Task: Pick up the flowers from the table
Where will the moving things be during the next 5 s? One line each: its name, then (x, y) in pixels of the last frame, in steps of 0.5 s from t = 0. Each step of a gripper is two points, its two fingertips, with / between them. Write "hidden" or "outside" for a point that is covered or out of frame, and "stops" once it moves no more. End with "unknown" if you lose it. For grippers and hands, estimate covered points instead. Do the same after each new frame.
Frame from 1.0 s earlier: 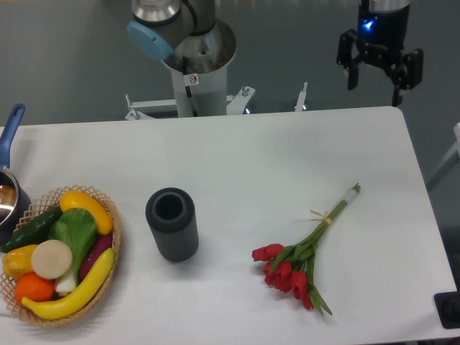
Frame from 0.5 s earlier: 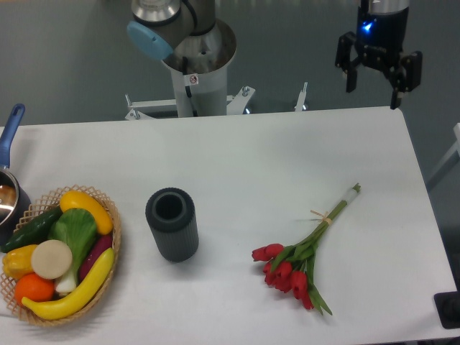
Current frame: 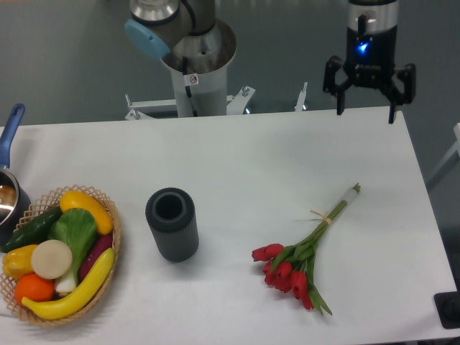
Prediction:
bouquet of red tulips: (303, 254) (303, 254) (303, 254) (303, 254) (303, 254) (303, 254) (303, 254) (301, 253) (302, 254) (307, 254) (315, 247)
gripper: (391, 118)/(343, 112) (370, 146)/(323, 138) (349, 190)/(306, 179) (331, 226)/(293, 210) (329, 238)/(293, 221) (331, 245)/(295, 228) (328, 246)/(293, 229) (321, 246)/(298, 235) (316, 244)/(303, 238) (319, 244)/(309, 239) (339, 234)/(327, 230)

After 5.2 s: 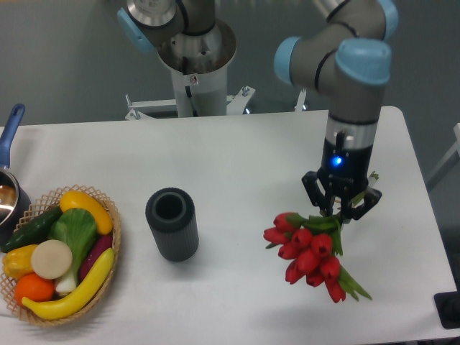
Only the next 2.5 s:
bouquet of red tulips: (318, 243) (328, 221) (356, 174) (377, 138) (373, 139) (370, 139)
gripper: (344, 228)/(330, 224) (338, 217)/(321, 212) (366, 178)/(349, 172) (367, 171)/(349, 164) (362, 172)/(345, 165) (360, 173)/(343, 166)

